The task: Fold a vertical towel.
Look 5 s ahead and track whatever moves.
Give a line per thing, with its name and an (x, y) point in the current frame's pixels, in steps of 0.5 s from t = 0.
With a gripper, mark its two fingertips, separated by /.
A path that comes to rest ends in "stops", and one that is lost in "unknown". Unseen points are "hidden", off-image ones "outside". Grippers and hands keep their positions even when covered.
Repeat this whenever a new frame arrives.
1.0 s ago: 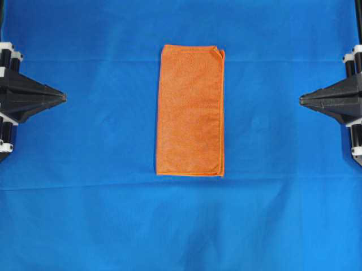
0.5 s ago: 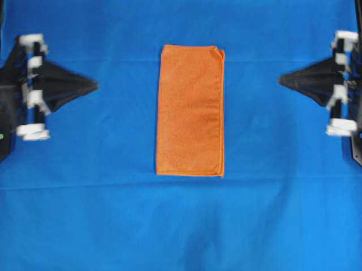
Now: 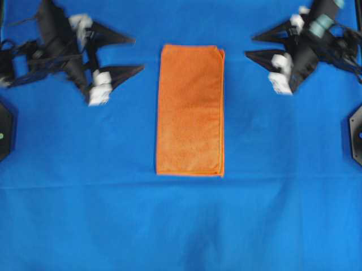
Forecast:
orange towel: (191, 111) (191, 111) (191, 109) (192, 107) (189, 95) (188, 88) (190, 87) (191, 86) (191, 99) (191, 106) (191, 107)
robot's left gripper: (134, 38)/(144, 71) (160, 33)/(174, 61) (162, 41)/(175, 66) (169, 53)/(171, 57) (170, 40)/(172, 44) (168, 22)/(171, 26) (166, 20)/(168, 25) (160, 53)/(162, 57) (161, 99)/(162, 104) (161, 116)/(162, 121) (162, 113)/(163, 131)
robot's right gripper: (242, 62)/(255, 32) (219, 59)/(233, 33) (213, 62)/(227, 38) (217, 54)/(222, 46) (217, 44)/(222, 35) (219, 26)/(224, 17) (220, 14)/(225, 4) (222, 51)/(226, 40) (222, 98)/(225, 87) (219, 112)/(221, 101) (216, 124)/(222, 95)

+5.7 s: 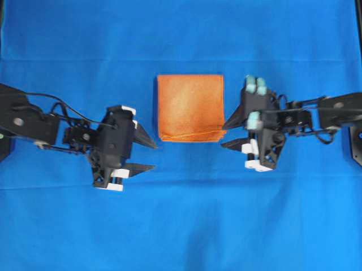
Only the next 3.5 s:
robot's left gripper: (156, 146)/(151, 171) (134, 127)/(128, 158) (65, 104)/(57, 140) (21, 100)/(13, 134) (29, 96)/(25, 126) stops
robot's right gripper: (223, 153)/(224, 122) (248, 135)/(247, 97) (312, 114)/(310, 69) (345, 114)/(344, 71) (331, 119)/(331, 81) stops

